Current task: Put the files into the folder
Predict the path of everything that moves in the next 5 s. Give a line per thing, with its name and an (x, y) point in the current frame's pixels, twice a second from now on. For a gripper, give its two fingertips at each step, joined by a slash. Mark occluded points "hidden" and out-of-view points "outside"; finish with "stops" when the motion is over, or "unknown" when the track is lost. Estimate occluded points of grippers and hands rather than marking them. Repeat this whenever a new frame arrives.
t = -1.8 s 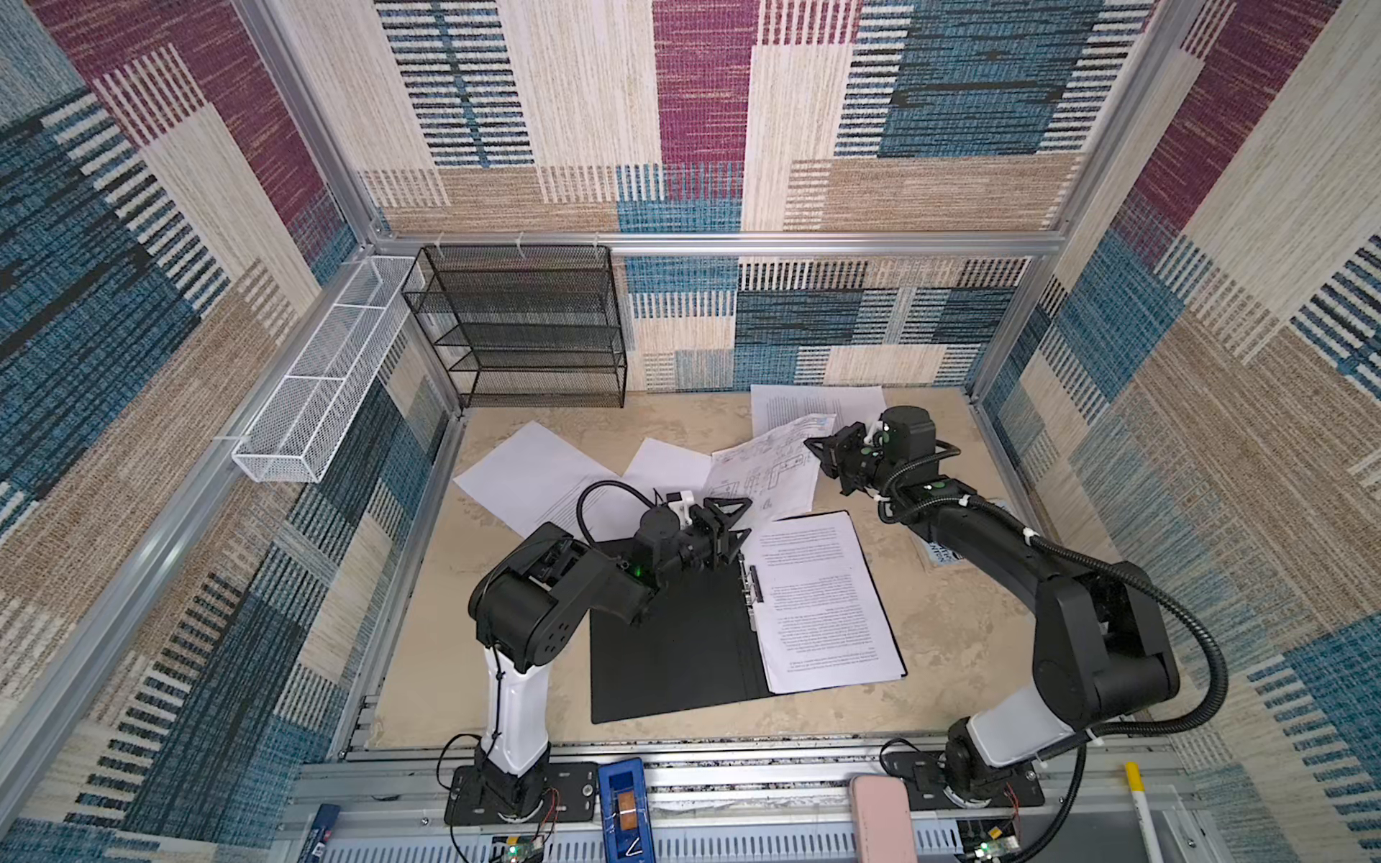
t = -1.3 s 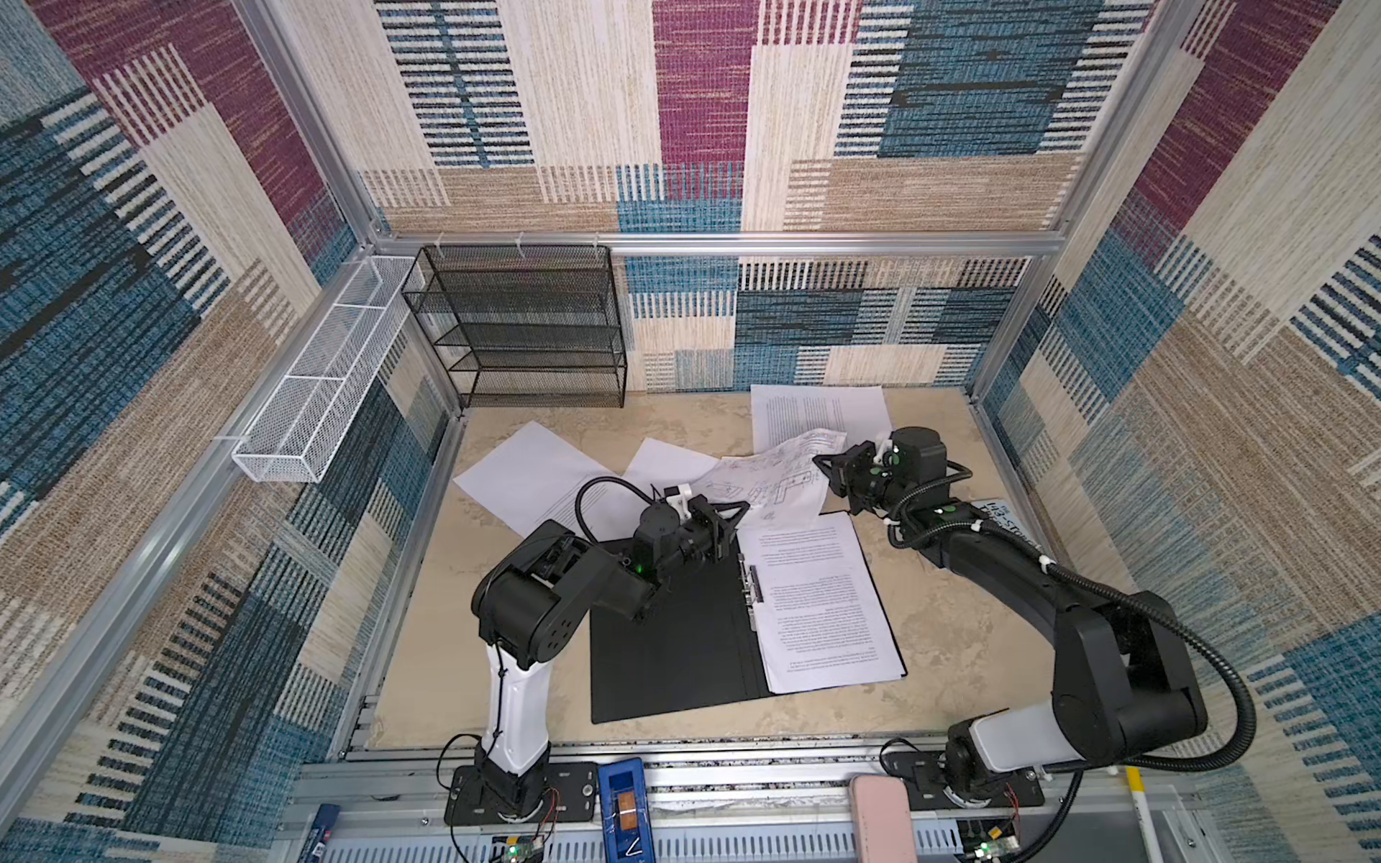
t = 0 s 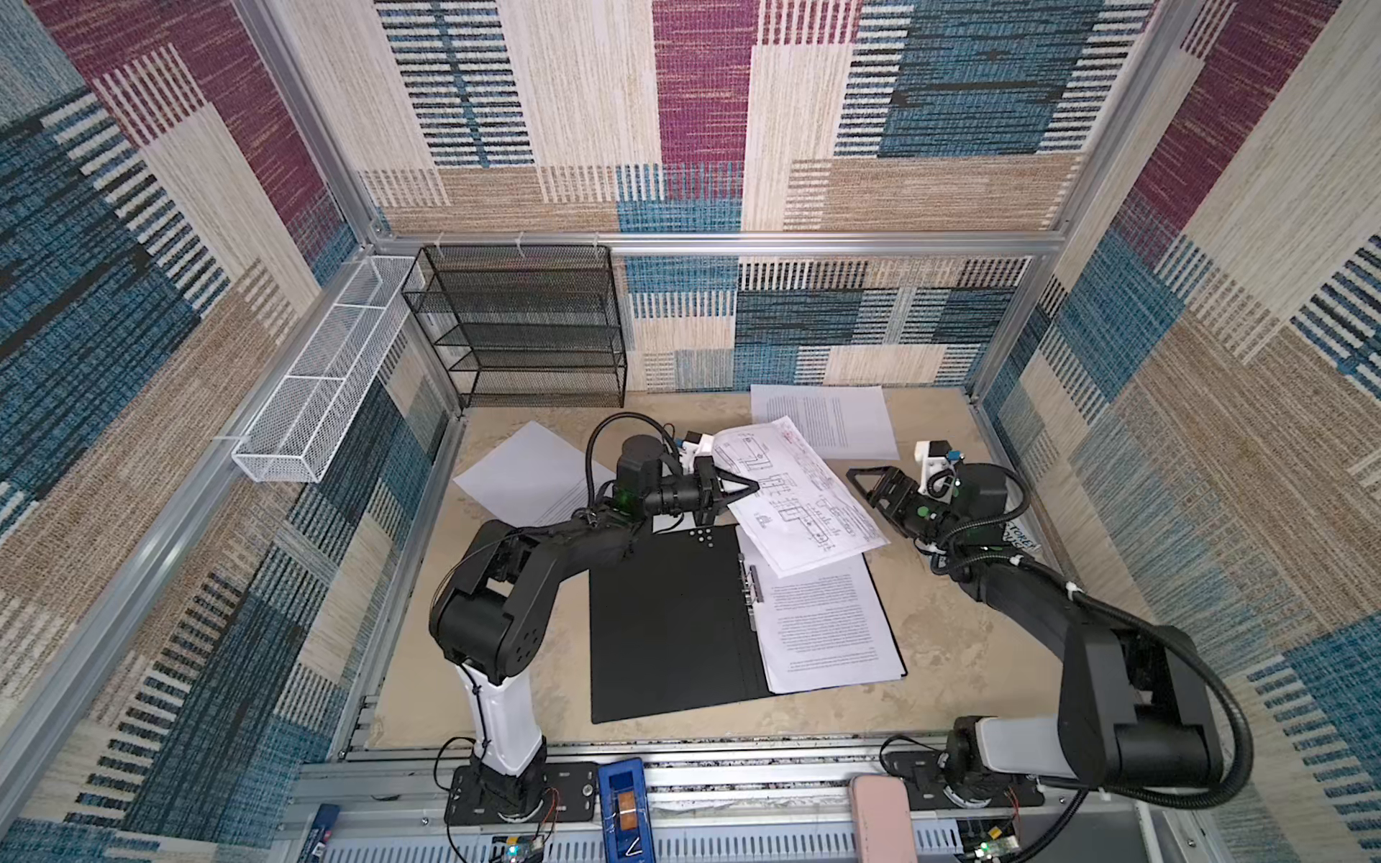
sheet with technical drawing: (796, 496) (784, 504) (771, 512) (773, 505) (775, 520) (781, 531) (797, 539) (813, 547) (829, 554) (826, 581) (826, 598)
robot's left gripper: (758, 484)/(758, 484) (748, 485)/(748, 485) (749, 490)/(749, 490) (752, 474)/(753, 474) (751, 490)/(751, 490) (746, 508)/(746, 508) (739, 515)/(739, 514) (713, 530)/(732, 509) (656, 601)/(688, 576) (650, 610)/(681, 584) (653, 613)/(682, 585)
robot's right gripper: (851, 472)/(872, 494) (834, 477)/(835, 489) (823, 483)/(822, 491) (819, 506)/(817, 532) (814, 490)/(803, 520) (807, 489)/(802, 500) (803, 498)/(801, 502) (808, 482)/(808, 482) (845, 520)/(846, 520) (847, 545)/(848, 545) (843, 566)/(844, 567)

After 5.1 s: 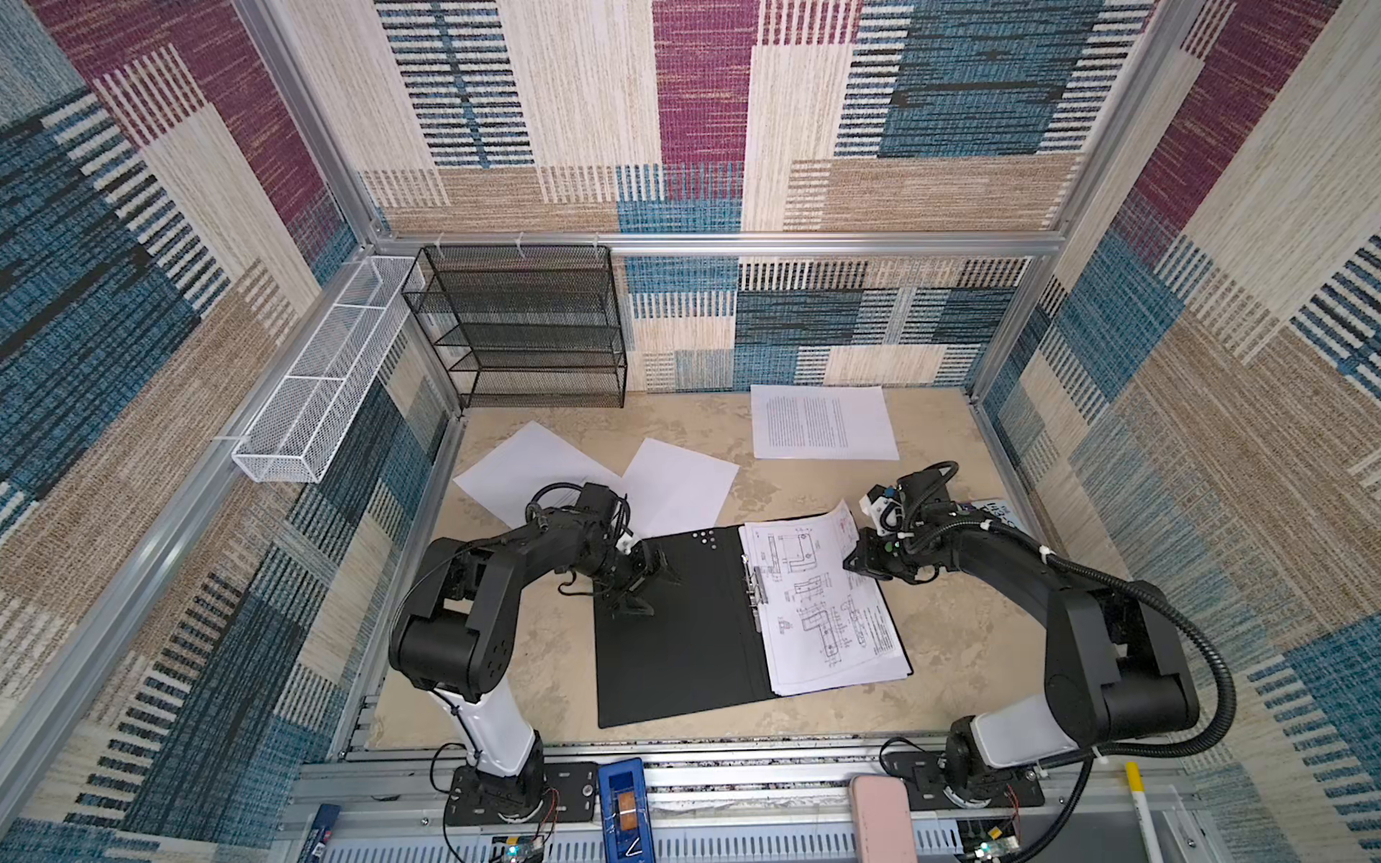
robot's left gripper: (653, 614)/(683, 586) (651, 613)/(678, 581) (644, 602)/(669, 566) (644, 602)/(667, 566) (644, 602)/(667, 567) (644, 602)/(668, 567) (645, 603)/(668, 568) (645, 603)/(668, 568) (645, 596)/(669, 562) (642, 554)/(677, 523) (642, 542)/(679, 517)
robot's right gripper: (844, 565)/(845, 565) (844, 569)/(845, 569) (836, 557)/(837, 557) (832, 551)/(833, 552) (827, 551)/(828, 551) (823, 549)/(825, 549) (817, 550)/(835, 551) (818, 550)/(864, 556) (825, 499)/(871, 510) (827, 417)/(862, 430) (842, 424)/(876, 438)

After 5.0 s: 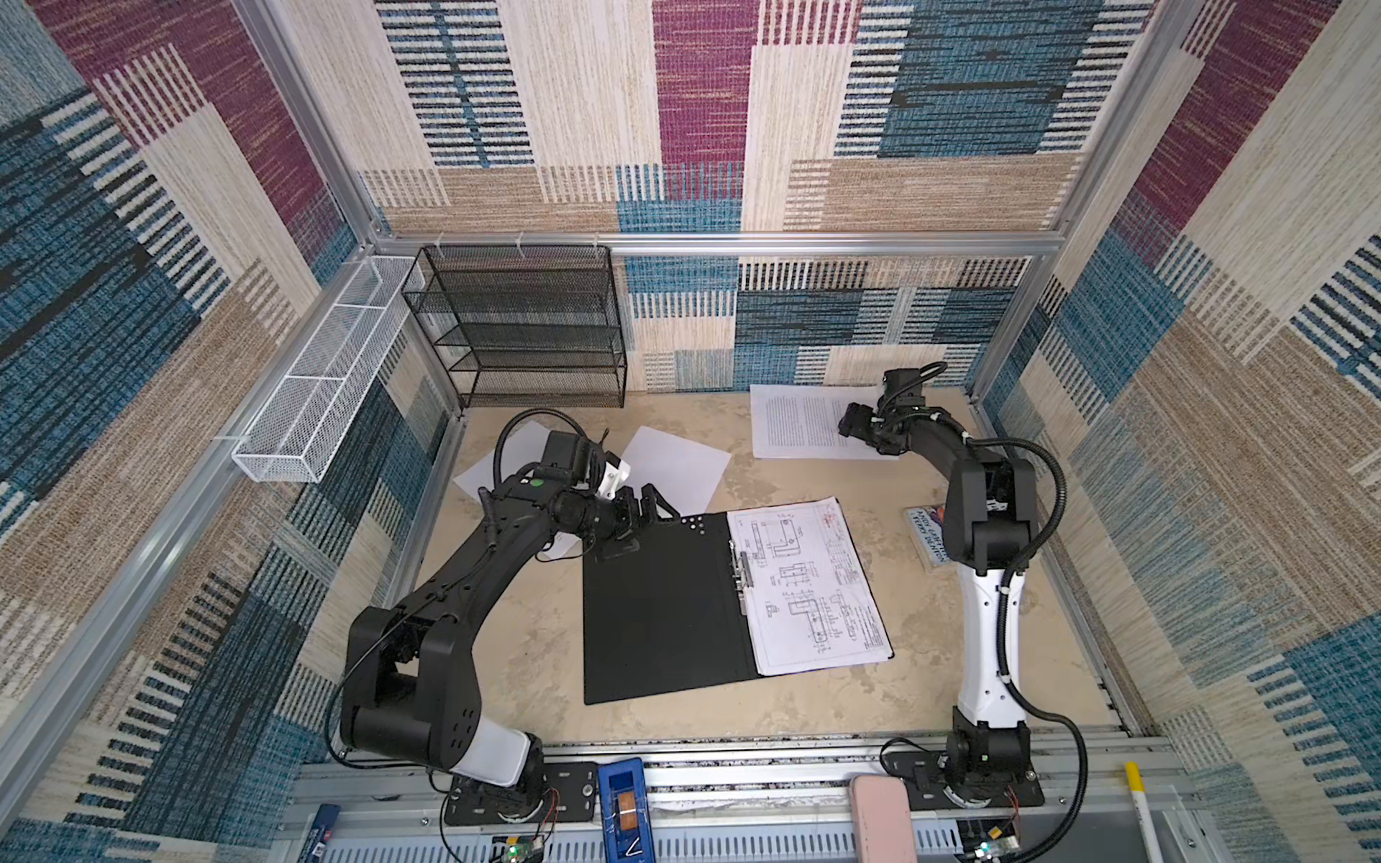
sheet with printed text: (822, 421) (799, 437) (792, 442) (798, 442) (797, 442) (791, 442) (790, 442) (790, 442) (788, 442) (788, 442) (791, 426)
robot's left gripper: (642, 542)/(679, 517) (671, 528)/(703, 504) (726, 485)/(750, 465) (753, 431)/(774, 413) (746, 445)/(768, 426) (739, 445)/(762, 427) (738, 450)/(762, 434) stops
robot's right gripper: (842, 425)/(876, 439) (807, 459)/(836, 475) (820, 410)/(852, 426) (847, 421)/(881, 436) (835, 422)/(863, 434) (816, 432)/(835, 443) (803, 422)/(816, 435) (794, 415)/(809, 426) (791, 413)/(803, 418) (799, 417)/(805, 419) (803, 402)/(804, 402)

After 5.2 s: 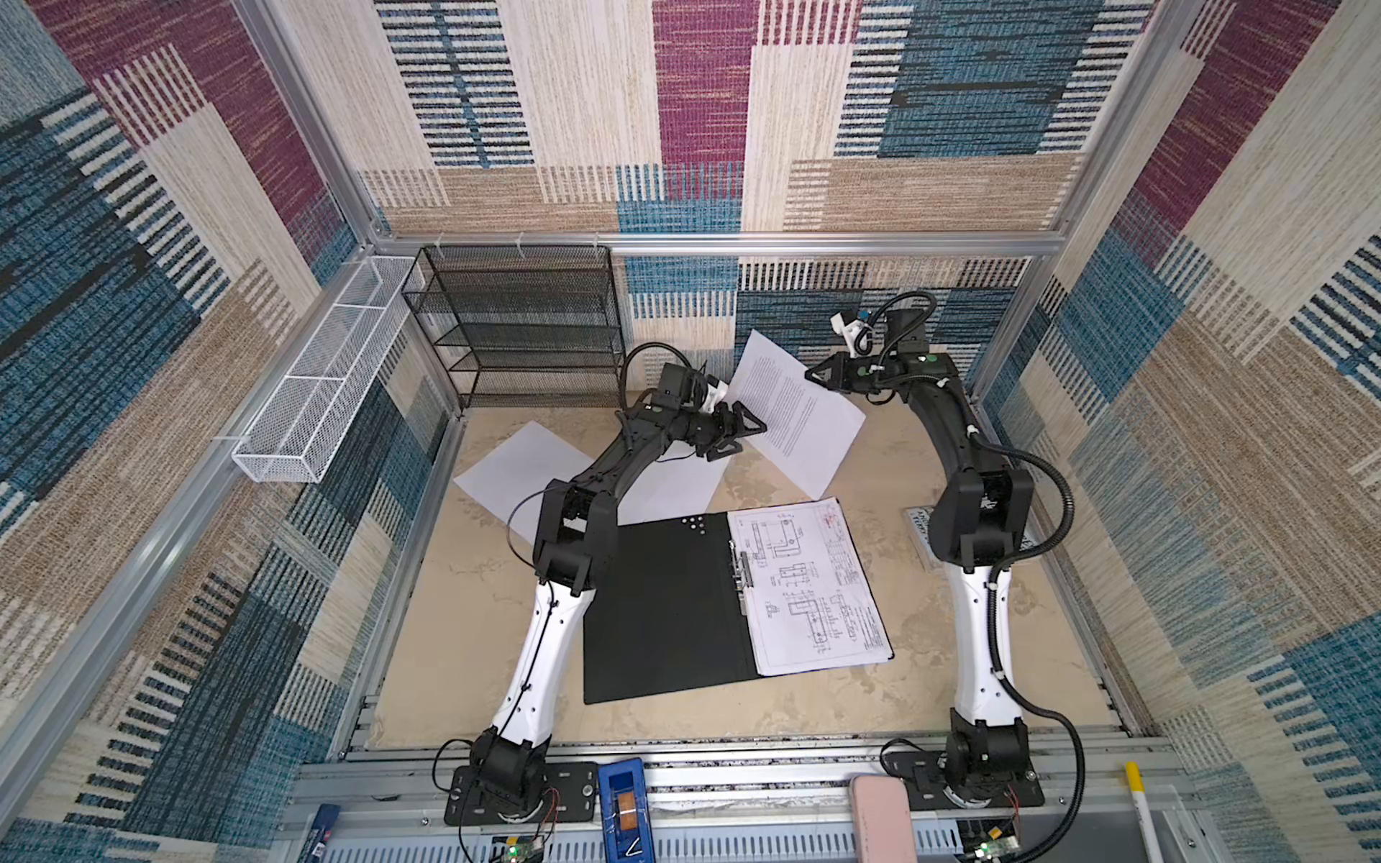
sheet with printed text: (794, 414) (829, 409) (827, 495) (826, 564) (825, 580) stops
robot's left gripper: (746, 442)/(767, 424) (724, 458)/(745, 438) (665, 581)/(695, 560) (661, 607)/(690, 584) (665, 609)/(694, 585) (667, 611)/(695, 587) (667, 610)/(695, 586) (667, 610)/(695, 586) (668, 609)/(695, 585) (670, 604)/(694, 577) (623, 511)/(654, 486)
robot's right gripper: (808, 374)/(809, 374) (829, 372)/(830, 373) (851, 452)/(852, 453) (861, 546)/(862, 546) (868, 550)/(870, 550) (864, 550)/(865, 550) (858, 555)/(859, 555) (855, 554)/(856, 554) (854, 548)/(879, 559) (870, 525)/(907, 546) (778, 465)/(812, 472)

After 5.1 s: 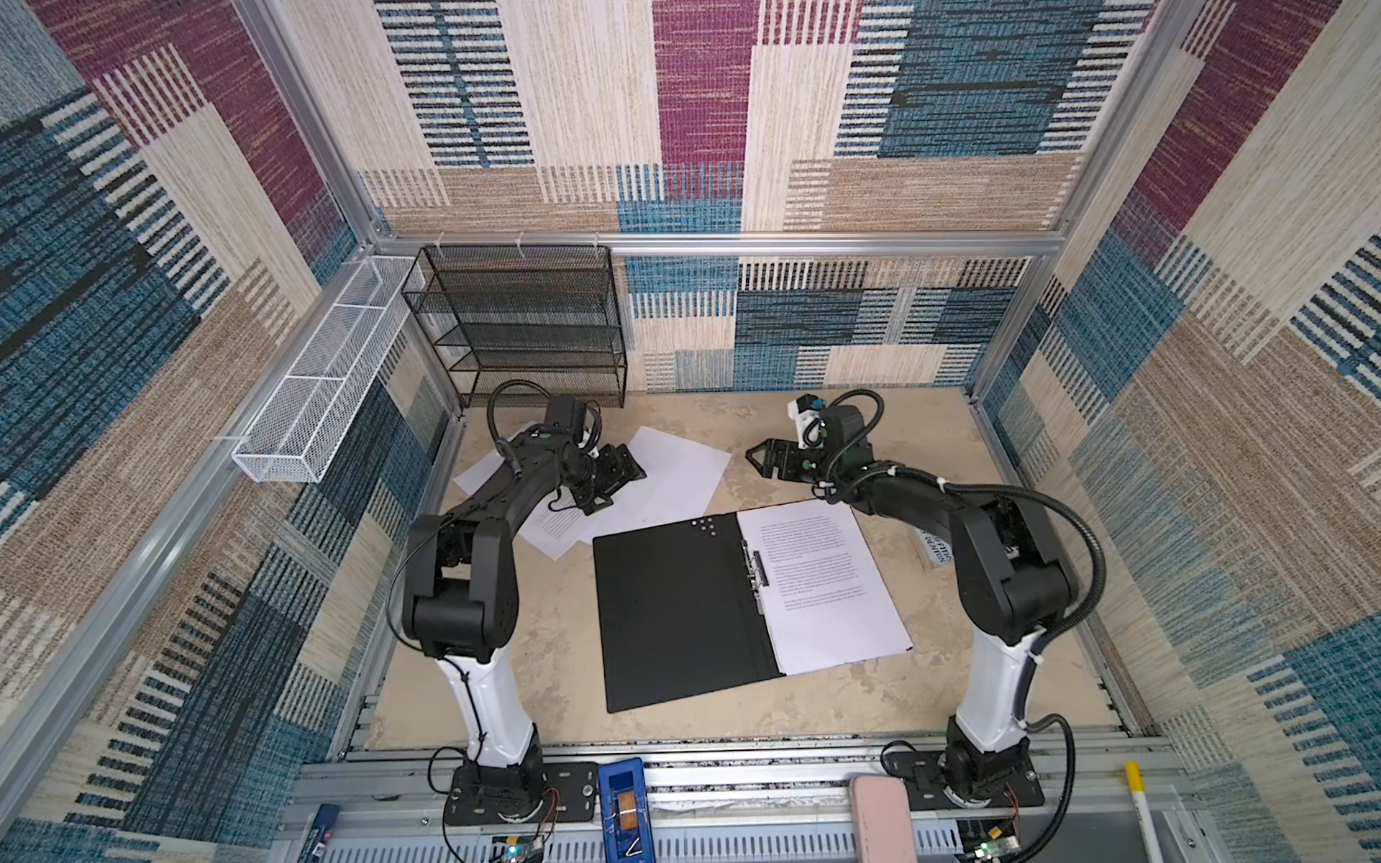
blank white sheet: (660, 481) (660, 481) (660, 481) (660, 478) (660, 477) (660, 475) (672, 439) (721, 431) (794, 447) (830, 465) (818, 532)
open black folder: (747, 600) (747, 600) (747, 600) (747, 600) (747, 600) (747, 600) (747, 600) (750, 598) (754, 595) (740, 588) (724, 583)
robot's left gripper: (616, 497)/(646, 473) (618, 514)/(647, 490) (619, 519)/(647, 494) (619, 520)/(646, 495) (619, 520)/(645, 493) (626, 511)/(650, 484) (629, 488)/(652, 460) (646, 530)/(674, 505) (683, 617)/(719, 600) (672, 600)/(704, 576) (648, 591)/(677, 567)
robot's right gripper: (750, 453)/(783, 458) (715, 441)/(745, 445) (695, 451)/(726, 455) (682, 469)/(708, 481) (674, 476)/(694, 490) (681, 481)/(687, 484) (686, 440)/(687, 440) (733, 358)/(734, 358) (835, 414)/(836, 414) (830, 444)/(830, 444) (827, 510)/(828, 510)

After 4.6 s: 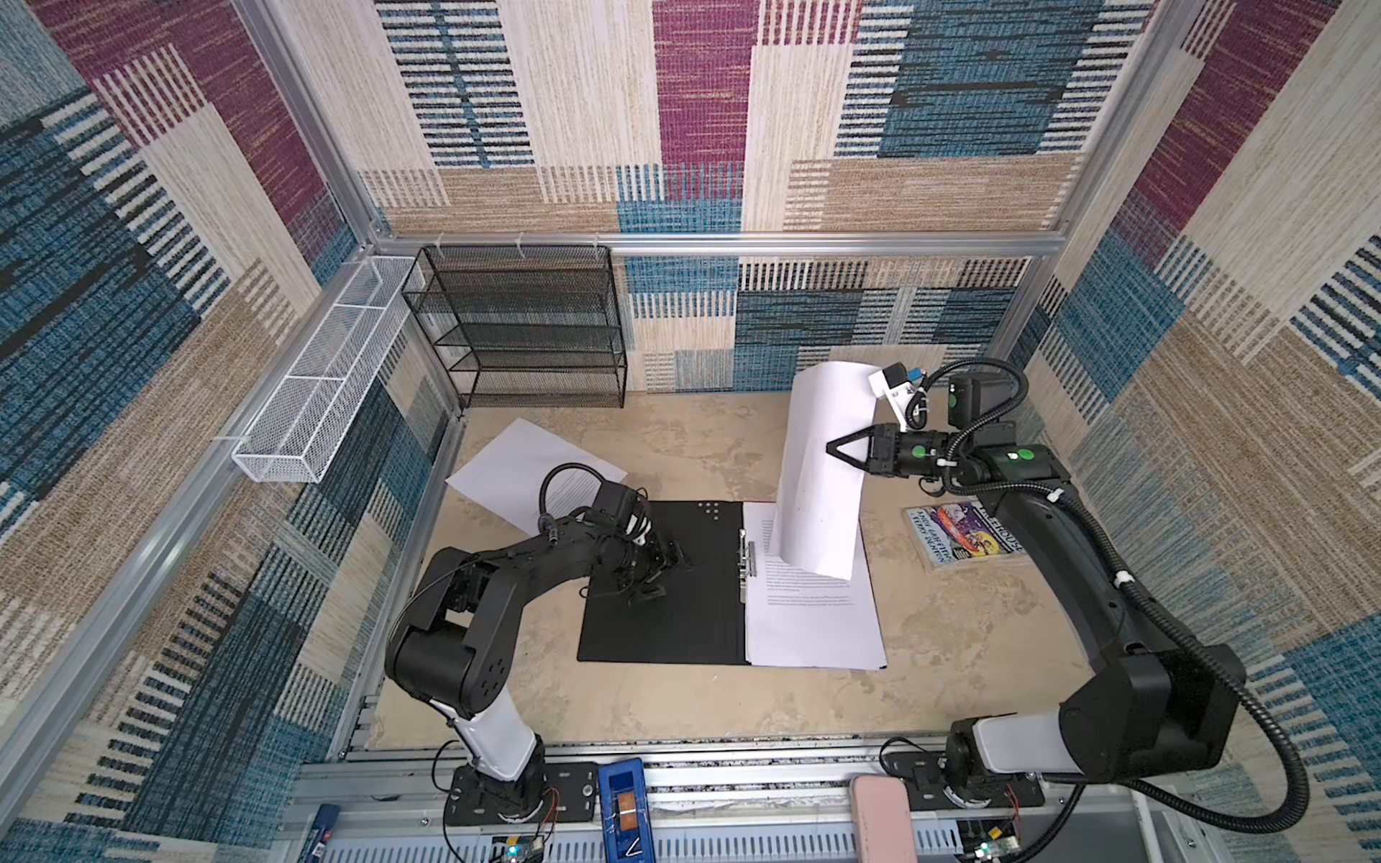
blank white sheet: (826, 468) (816, 548) (803, 584) (794, 587) stops
robot's left gripper: (662, 595)/(692, 571) (648, 591)/(677, 567) (648, 591)/(677, 567) (649, 592)/(678, 567) (649, 592)/(678, 567) (649, 592)/(677, 567) (649, 592)/(677, 566) (649, 592)/(677, 566) (650, 591)/(677, 565) (638, 577)/(668, 550) (542, 511)/(566, 475)
robot's right gripper: (828, 447)/(828, 447) (830, 530)/(831, 530) (830, 568)/(831, 569) (824, 559)/(825, 559) (818, 562)/(819, 562) (818, 564)/(820, 564) (815, 563)/(817, 563) (809, 568)/(823, 567) (803, 559)/(849, 560) (837, 532)/(889, 539) (819, 522)/(863, 528)

